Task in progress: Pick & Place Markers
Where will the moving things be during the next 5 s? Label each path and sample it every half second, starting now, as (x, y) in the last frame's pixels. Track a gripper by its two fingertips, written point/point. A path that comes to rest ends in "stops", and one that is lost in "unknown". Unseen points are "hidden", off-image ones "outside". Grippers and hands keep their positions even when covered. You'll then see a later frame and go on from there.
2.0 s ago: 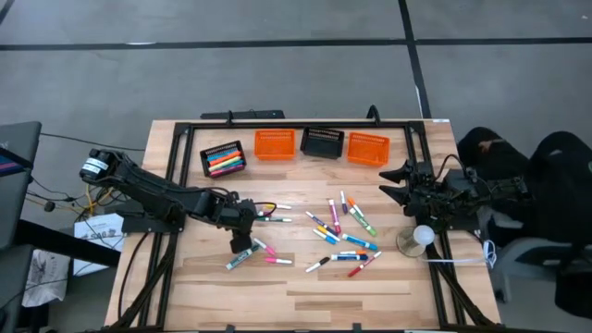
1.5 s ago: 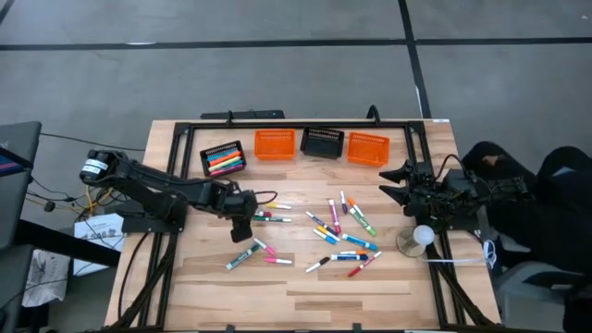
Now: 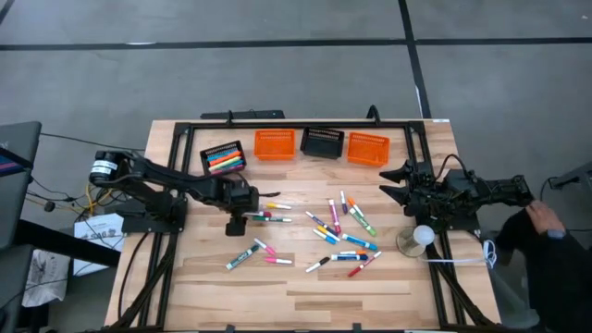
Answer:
red-capped Expo marker: (253, 214) (253, 214) (253, 214) (254, 215) (254, 214) (247, 204) (263, 192) (271, 178) (273, 164) (276, 150) (278, 136)
robot's left gripper: (248, 206)/(247, 219) (252, 209)/(250, 221) (253, 212)/(252, 219) (253, 213)/(253, 216) (252, 211)/(252, 215) (246, 205)/(246, 209) (260, 196)/(260, 200) (276, 168)/(277, 171) (274, 148)/(275, 152) (274, 144)/(275, 148) (284, 137)/(285, 141)
robot's right gripper: (379, 186)/(379, 175) (379, 186)/(379, 175) (379, 186)/(379, 175) (379, 186)/(379, 175) (379, 186)/(379, 175) (380, 186)/(379, 174) (381, 184)/(380, 173) (388, 178)/(385, 167) (393, 172)/(390, 161) (374, 165)/(375, 155) (369, 156)/(372, 146)

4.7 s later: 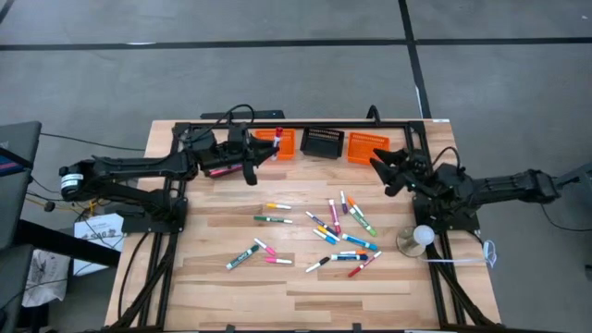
red-capped Expo marker: (277, 144) (279, 131) (280, 125) (278, 131) (275, 135) (274, 137) (273, 139) (273, 141) (275, 144) stops
robot's left gripper: (278, 144)/(279, 148) (284, 131)/(285, 134) (285, 124)/(286, 127) (280, 129)/(281, 133) (277, 140)/(278, 143) (275, 141)/(276, 145) (274, 139)/(275, 143) (273, 140)/(274, 143) (275, 144)/(275, 148) (272, 144)/(273, 148) (272, 139)/(273, 148)

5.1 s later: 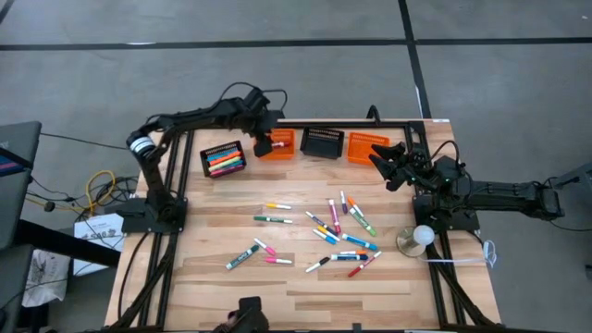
robot's left gripper: (271, 134)/(273, 144) (274, 124)/(276, 135) (265, 150)/(267, 159) (255, 196)/(258, 203) (237, 234)/(243, 241) (241, 246)/(249, 252) (240, 251)/(249, 257) (237, 258)/(245, 265) (235, 256)/(239, 259) (232, 259)/(234, 261) (229, 251)/(232, 253)

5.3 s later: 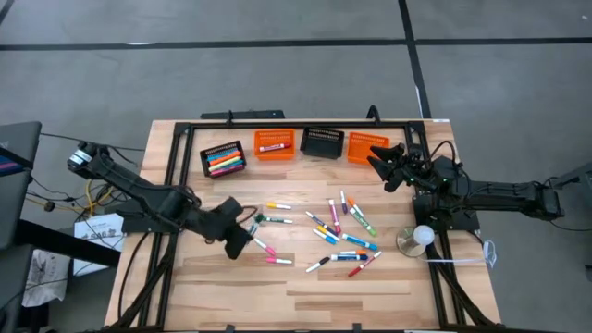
dark teal Expo marker: (252, 230) (272, 216) (278, 205) (275, 180) (271, 151) (271, 131) (276, 132) (276, 141) (276, 143) stops
robot's left gripper: (251, 235)/(252, 238) (276, 217)/(276, 221) (278, 213)/(276, 218) (291, 191)/(292, 194) (281, 164)/(282, 167) (270, 122)/(271, 126) (275, 133)/(275, 136) (273, 144)/(273, 147) (272, 146)/(272, 150) (272, 140)/(272, 149) (291, 135)/(291, 147)

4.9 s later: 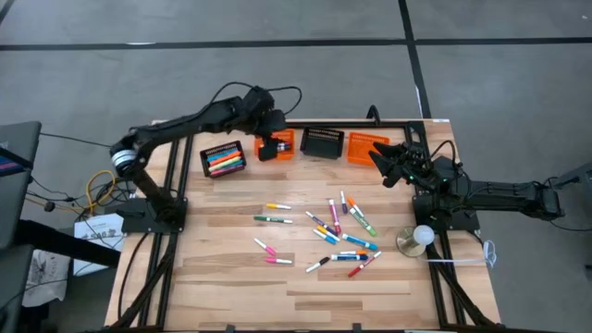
robot's left gripper: (285, 131)/(285, 143) (301, 157)/(300, 169) (299, 175)/(300, 180) (295, 187)/(296, 191) (306, 184)/(306, 189) (314, 163)/(314, 169) (315, 171)/(314, 177) (320, 188)/(319, 194) (324, 203)/(321, 208) (326, 204)/(323, 210) (328, 209)/(326, 214)
robot's right gripper: (368, 151)/(372, 144) (367, 155)/(370, 146) (362, 168)/(364, 158) (360, 174)/(363, 162) (358, 179)/(360, 166) (357, 177)/(360, 164) (357, 173)/(360, 163) (366, 167)/(368, 157) (372, 169)/(372, 160) stops

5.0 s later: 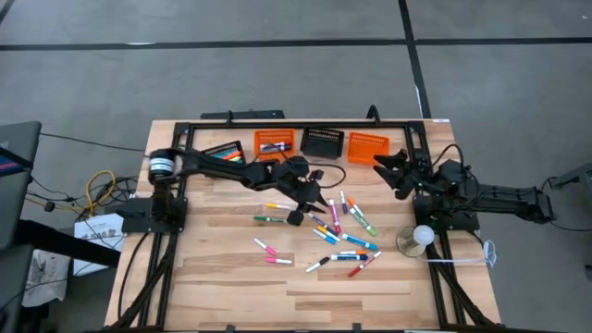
robot's left gripper: (328, 209)/(326, 214) (329, 224)/(326, 229) (334, 217)/(326, 227) (341, 217)/(334, 226) (338, 216)/(331, 225) (337, 207)/(331, 217) (318, 186)/(314, 197) (289, 165)/(288, 176) (272, 161)/(271, 172) (265, 157)/(264, 168) (265, 157)/(264, 169)
robot's right gripper: (373, 167)/(373, 157) (373, 167)/(373, 157) (375, 165)/(375, 155) (377, 160)/(378, 151) (383, 156)/(383, 146) (381, 158)/(381, 147) (381, 157)/(381, 147) (384, 160)/(380, 150) (379, 156)/(375, 146) (349, 163)/(350, 152) (334, 178)/(339, 167)

